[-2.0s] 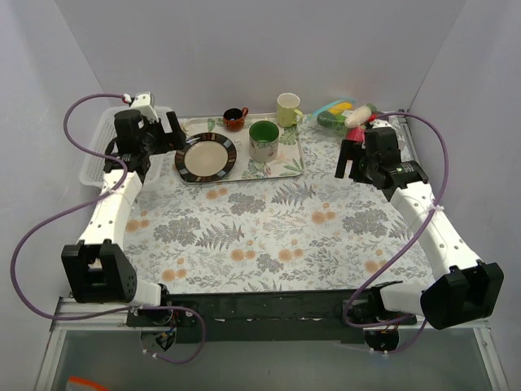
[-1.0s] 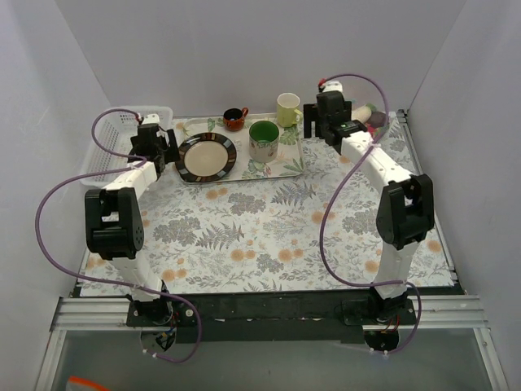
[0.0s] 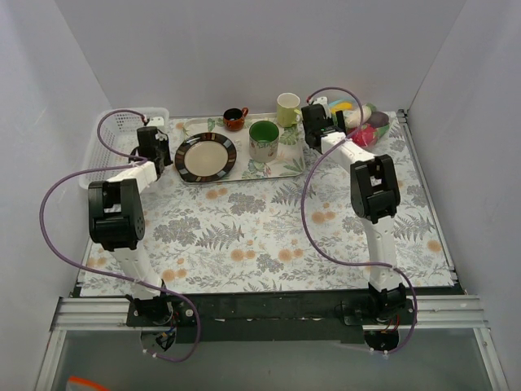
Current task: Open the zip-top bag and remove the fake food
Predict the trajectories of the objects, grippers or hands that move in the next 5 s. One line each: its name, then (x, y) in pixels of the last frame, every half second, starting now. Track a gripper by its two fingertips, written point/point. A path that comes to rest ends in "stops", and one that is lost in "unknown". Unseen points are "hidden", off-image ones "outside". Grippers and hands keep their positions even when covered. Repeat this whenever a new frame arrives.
white perforated plastic basket: (125, 147) (141, 162) (172, 181) (182, 186) (229, 201) (248, 217) (248, 211) (253, 228) stops
dark-rimmed plate: (205, 157) (212, 158) (249, 156) stops
floral mug with green interior: (264, 141) (264, 141) (292, 135) stops
robot's left gripper: (160, 156)/(165, 156) (178, 168)/(183, 169) (187, 186)/(192, 188) (183, 194)/(187, 197) (224, 222)/(225, 227) (234, 244)/(234, 249) (239, 245)/(239, 250) (242, 256)/(241, 284) (245, 229)/(248, 261) (232, 201)/(241, 233) (178, 189)/(198, 213)
robot's right gripper: (324, 140)/(346, 135) (341, 129)/(363, 129) (344, 136)/(357, 136) (354, 140)/(354, 140) (373, 139)/(373, 139) (344, 105)/(358, 108) (316, 118)/(335, 117) (336, 141)/(355, 139) (353, 151)/(372, 151) (356, 151)/(371, 154) (359, 163)/(359, 163)

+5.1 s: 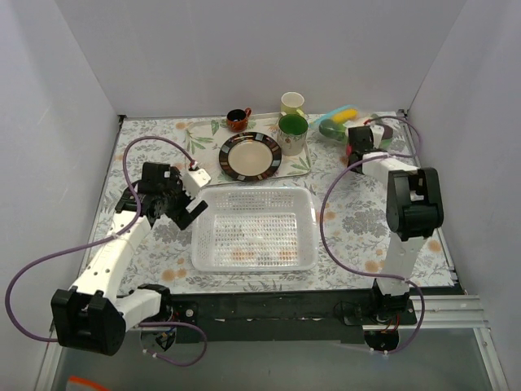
white perforated plastic basket: (254, 230) (263, 229) (267, 229) (269, 229) (272, 229) (286, 230) (311, 235) (312, 235) stops
clear zip-top bag of fake food: (354, 131) (360, 165) (363, 173) (365, 173) (369, 172) (361, 154) (346, 137) (337, 129) (220, 184) (208, 197) (199, 214)
yellow fake food: (344, 116) (344, 149) hidden (345, 156) (350, 154) (359, 142) hidden hidden (211, 163) (189, 179) (179, 196)
robot's left gripper: (175, 193)/(194, 217) (186, 202)/(203, 224) (188, 206)/(205, 227) (190, 211)/(207, 231) (192, 212)/(209, 231) (207, 217)/(223, 235) (232, 219)/(247, 239) (176, 162)/(201, 174) (145, 154)/(162, 171) (138, 149)/(159, 174) (148, 159)/(167, 185)
robot's right gripper: (362, 168)/(362, 168) (384, 203)/(394, 209) (324, 132)/(347, 137) (322, 173)/(341, 171) (342, 179)/(342, 179) (359, 146)/(359, 146) (382, 112)/(382, 112) (316, 114)/(316, 114) (228, 162)/(228, 162) (200, 180)/(200, 180) (192, 191)/(192, 191)

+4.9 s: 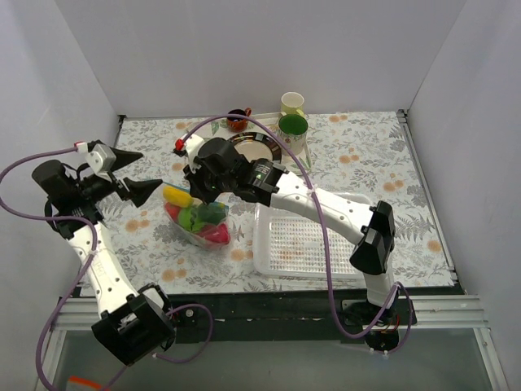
white perforated plastic basket: (316, 235) (316, 235) (316, 235) (316, 235) (316, 235) (316, 235) (316, 235) (316, 235) (316, 235) (343, 233) (343, 233)
clear zip-top bag of fake food: (197, 215) (205, 211) (207, 212) (204, 210) (203, 209) (205, 208) (207, 205) (209, 204) (210, 204) (224, 214) (208, 218)
yellow fake food: (177, 196) (186, 192) (187, 194) (187, 201) (184, 200) (185, 198) (186, 196) (187, 195) (188, 195) (198, 220) (185, 226)
robot's left gripper: (142, 154)/(163, 179) (186, 168)/(196, 201) (200, 174)/(204, 198) (200, 195)/(200, 197) (198, 191)/(199, 193) (201, 184)/(201, 186) (201, 184)/(201, 186) (201, 183)/(201, 185) (200, 176)/(202, 187) (211, 175)/(213, 209) (215, 170)/(218, 193)
robot's right gripper: (191, 192)/(191, 192) (201, 188)/(201, 188) (198, 189)/(198, 189) (202, 192)/(202, 191) (242, 199)/(256, 175) (258, 196)/(272, 171) (246, 193)/(254, 171) (239, 191)/(243, 174) (239, 182)/(239, 182) (230, 184)/(230, 184) (211, 186)/(211, 186)

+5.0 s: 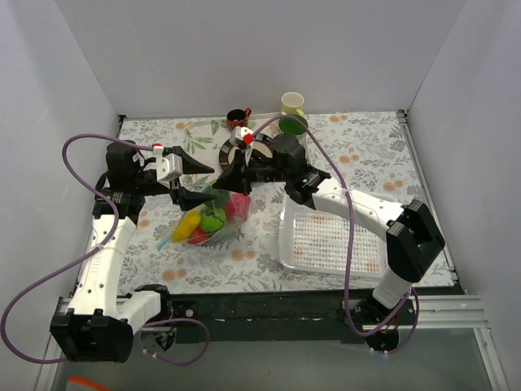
clear zip-top bag of fake food: (208, 218) (205, 218) (201, 218) (201, 218) (204, 215) (218, 204) (239, 186) (234, 189) (236, 191) (234, 194) (231, 195)
yellow fake food: (186, 226) (180, 226) (175, 223) (174, 223) (177, 218) (193, 209) (217, 187) (213, 188) (216, 192) (214, 199) (210, 201)
robot's left gripper: (215, 171)/(218, 195) (214, 173)/(216, 182) (214, 178)/(216, 186) (215, 181)/(216, 187) (215, 182)/(216, 186) (209, 185)/(210, 188) (192, 186)/(194, 189) (178, 181)/(188, 200) (194, 172)/(204, 192) (203, 174)/(212, 192) (205, 179)/(206, 181)
robot's right gripper: (212, 185)/(212, 185) (212, 189)/(212, 189) (213, 190)/(213, 190) (213, 190)/(213, 190) (214, 191)/(214, 191) (232, 172)/(232, 172) (263, 151)/(263, 151) (264, 156)/(264, 156) (257, 167)/(257, 167) (253, 179)/(253, 179) (248, 184)/(248, 184)

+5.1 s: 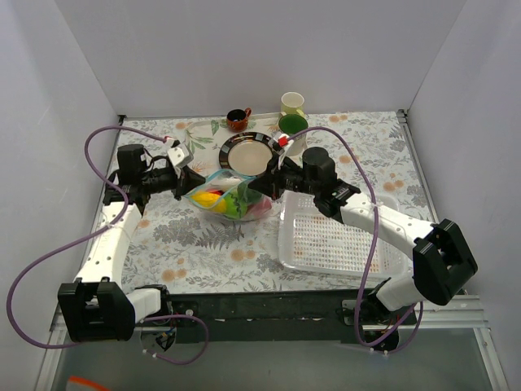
clear zip-top bag of fake food: (230, 195) (232, 197) (231, 200) (221, 203) (205, 208) (209, 215) (211, 217) (215, 218) (220, 219) (227, 225) (232, 230)
yellow fake food: (209, 201) (211, 204) (209, 202) (201, 204) (194, 215) (207, 228) (209, 233) (208, 232) (212, 231) (222, 234) (229, 240)
robot's left gripper: (205, 178)/(206, 180) (204, 171)/(214, 193) (211, 180)/(214, 188) (204, 167)/(205, 169) (206, 196)/(207, 197) (217, 201)/(218, 203) (220, 206)/(221, 207) (223, 207)/(224, 208) (221, 202)/(225, 208) (211, 176)/(229, 197) (211, 197)/(228, 214)
robot's right gripper: (248, 184)/(248, 184) (248, 185)/(248, 185) (243, 193)/(243, 193) (243, 185)/(246, 181) (228, 200)/(237, 182) (219, 237)/(228, 221) (215, 235)/(227, 216) (204, 250)/(217, 224) (210, 236)/(214, 229) (230, 244)/(236, 234) (244, 261)/(250, 251)

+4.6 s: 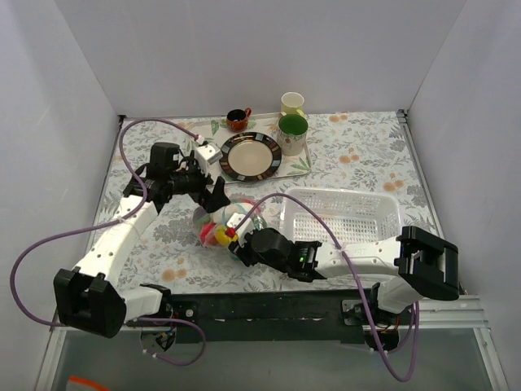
clear zip-top bag of fake food: (229, 226) (233, 231) (232, 234) (214, 231) (202, 242) (195, 242) (191, 237) (192, 231) stops
yellow fake food: (225, 236) (231, 241) (236, 241) (249, 224) (281, 205) hidden (315, 234) (314, 232) stops
robot's left gripper: (212, 181)/(230, 200) (209, 200)/(227, 217) (215, 220)/(216, 221) (181, 210)/(183, 210) (179, 209)/(180, 210) (169, 215)/(170, 216) (161, 218)/(162, 218) (158, 224)/(160, 224) (163, 227)/(165, 227) (157, 217)/(172, 220) (169, 221)/(172, 221)
robot's right gripper: (232, 249)/(239, 238) (244, 262)/(251, 252) (244, 256)/(251, 246) (246, 239)/(256, 230) (299, 208)/(311, 206) (293, 217)/(321, 210) (258, 208)/(281, 197) (231, 262)/(242, 240) (224, 268)/(235, 243) (222, 258)/(235, 235) (218, 260)/(230, 241)

